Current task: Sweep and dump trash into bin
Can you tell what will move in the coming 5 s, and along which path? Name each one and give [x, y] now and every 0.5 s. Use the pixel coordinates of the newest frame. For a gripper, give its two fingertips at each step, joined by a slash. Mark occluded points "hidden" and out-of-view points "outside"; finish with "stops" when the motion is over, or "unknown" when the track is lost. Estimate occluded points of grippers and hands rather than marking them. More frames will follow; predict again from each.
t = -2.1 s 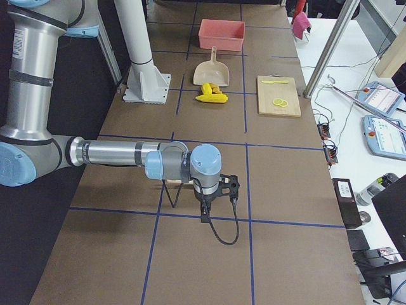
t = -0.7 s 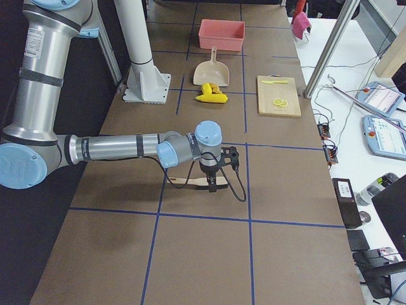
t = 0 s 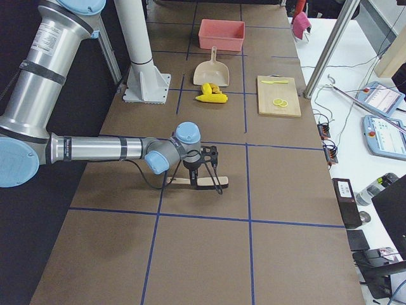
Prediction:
beige hand brush with black bristles: [201, 182] [201, 182] [201, 181] [201, 179] [209, 158] [218, 137] [220, 130] [218, 128] stops
robot's left gripper: outside outside outside outside outside outside/[229, 1] [240, 15]/[229, 16] [235, 29]/[223, 28] [230, 43]/[217, 43] [222, 56]/[209, 56] [218, 62]/[206, 62]
robot's right gripper: [196, 167]/[196, 183] [188, 172]/[189, 186] [186, 179]/[187, 188] [186, 178]/[186, 182] [193, 155]/[194, 159] [202, 139]/[202, 143] [205, 127]/[205, 131] [204, 126]/[204, 130] stops

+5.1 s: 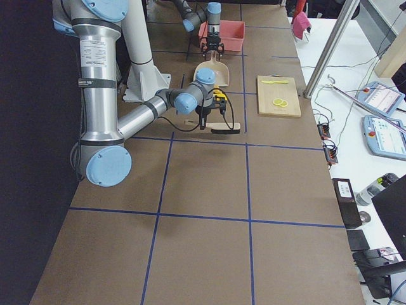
beige hand brush with black bristles: [216, 127] [216, 127] [216, 127] [215, 127] [215, 127] [215, 127] [214, 127] [214, 127] [213, 125] [209, 116] [204, 107]
robot's right gripper: [202, 125]/[202, 129] [202, 126]/[202, 129] [201, 126]/[201, 130] [201, 126]/[201, 130] [201, 126]/[201, 129] [201, 126]/[201, 129] [201, 126]/[201, 129] [201, 126]/[201, 129] [200, 125]/[200, 128] [196, 114]/[196, 118] [190, 103]/[190, 106]

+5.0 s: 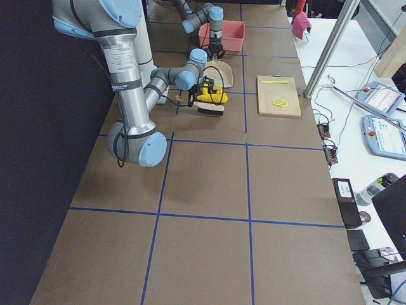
beige hand brush with black bristles: [204, 107] [205, 103] [206, 98] [207, 94] [207, 91] [206, 87] [206, 85] [206, 83] [206, 80] [206, 77] [206, 75]
yellow toy corn cob: [212, 98] [213, 97] [213, 95] [214, 93] [214, 90] [214, 86] [214, 82] [214, 78] [214, 76] stops
yellow oval toy vegetable: [206, 89] [206, 88] [206, 86] [206, 85] [206, 82] [206, 80] [206, 78] [206, 75] [206, 72] [207, 70] [207, 68]
tan toy ginger root: [216, 89] [219, 89] [222, 89] [225, 89] [226, 86] [227, 83] [227, 79] [226, 74] [226, 71] [226, 68] [225, 66]
robot's right gripper: [190, 103]/[190, 106] [192, 99]/[191, 102] [193, 96]/[192, 99] [193, 93]/[193, 96] [194, 89]/[194, 92] [193, 85]/[193, 88] [193, 83]/[193, 86] [194, 81]/[194, 84] [194, 77]/[193, 80] [193, 75]/[193, 78] [194, 73]/[194, 76]

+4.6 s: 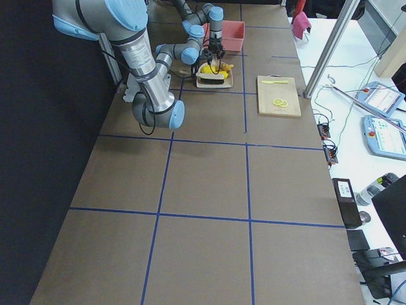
beige hand brush with black bristles: [206, 77] [206, 75] [206, 79] [207, 84] [207, 89] [207, 93] stops
beige dustpan: [215, 72] [215, 72] [216, 71] [216, 70] [217, 69] [222, 62] [227, 50] [233, 36] [238, 22] [237, 17] [236, 13]
yellow toy corn cob: [214, 74] [214, 73] [215, 73] [216, 73] [217, 74] [222, 66] [227, 54] [232, 40] [236, 26] [236, 23] [235, 20]
yellow oval toy vegetable: [207, 70] [207, 68] [207, 69] [207, 70] [207, 71] [212, 63] [217, 50] [223, 36] [228, 22] [228, 17] [227, 13]
tan toy ginger root: [226, 67] [225, 66] [226, 66] [226, 66] [226, 66] [231, 59] [236, 46] [240, 32] [245, 17] [243, 14] [241, 11]
robot's left gripper: [216, 65]/[212, 65] [216, 65]/[212, 65] [216, 65]/[212, 65] [216, 65]/[212, 65] [217, 64]/[212, 64] [219, 60]/[214, 60] [225, 48]/[221, 49] [230, 32]/[226, 33] [233, 19]/[229, 19] [235, 9]/[231, 10] [236, 3]/[232, 4]
robot's right gripper: [193, 75]/[193, 78] [194, 73]/[194, 76] [193, 73]/[192, 76] [192, 74]/[191, 78] [193, 83]/[193, 86] [194, 92]/[194, 95] stops

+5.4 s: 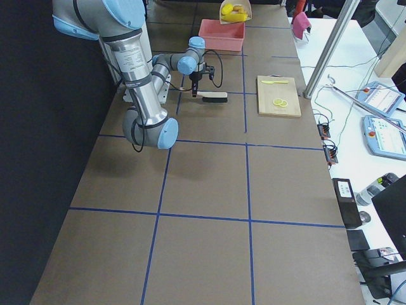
beige dustpan: [235, 9] [234, 9] [234, 9] [235, 11] [237, 13] [229, 30] [220, 50] [216, 63] [214, 69] [214, 74] [214, 74]
yellow oval toy vegetable: [227, 9] [224, 21] [221, 33] [221, 33] [221, 33] hidden hidden hidden hidden [221, 33] hidden
robot's left gripper: outside/[232, 1] outside outside [239, 3]/[235, 3] [239, 4]/[235, 5] [229, 27]/[225, 27] [221, 45]/[216, 45] [215, 59]/[211, 59] [216, 66]/[211, 66] [217, 67]/[208, 67] [221, 64]/[209, 63]

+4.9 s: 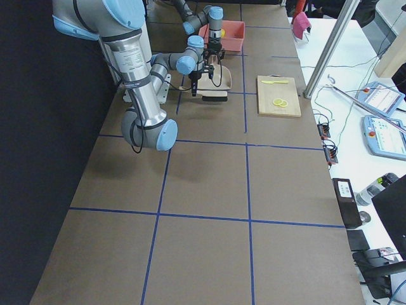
beige hand brush with black bristles: [207, 95] [208, 95] [209, 94] [210, 94] [211, 93] [213, 93] [214, 93] [216, 103] [219, 120] [214, 142] [205, 167]
robot's left gripper: [219, 65]/[208, 65] [229, 55]/[216, 56] [237, 34]/[224, 37] [238, 14]/[230, 20] outside/[225, 3] outside outside stops
robot's right gripper: [194, 93]/[194, 96] [194, 93]/[194, 96] [195, 93]/[195, 95] [195, 92]/[195, 95] [196, 91]/[196, 94] [197, 90]/[197, 93] [197, 90]/[197, 93] [202, 96]/[202, 99] [204, 116]/[205, 119] [198, 146]/[198, 151] [189, 172]/[188, 176]

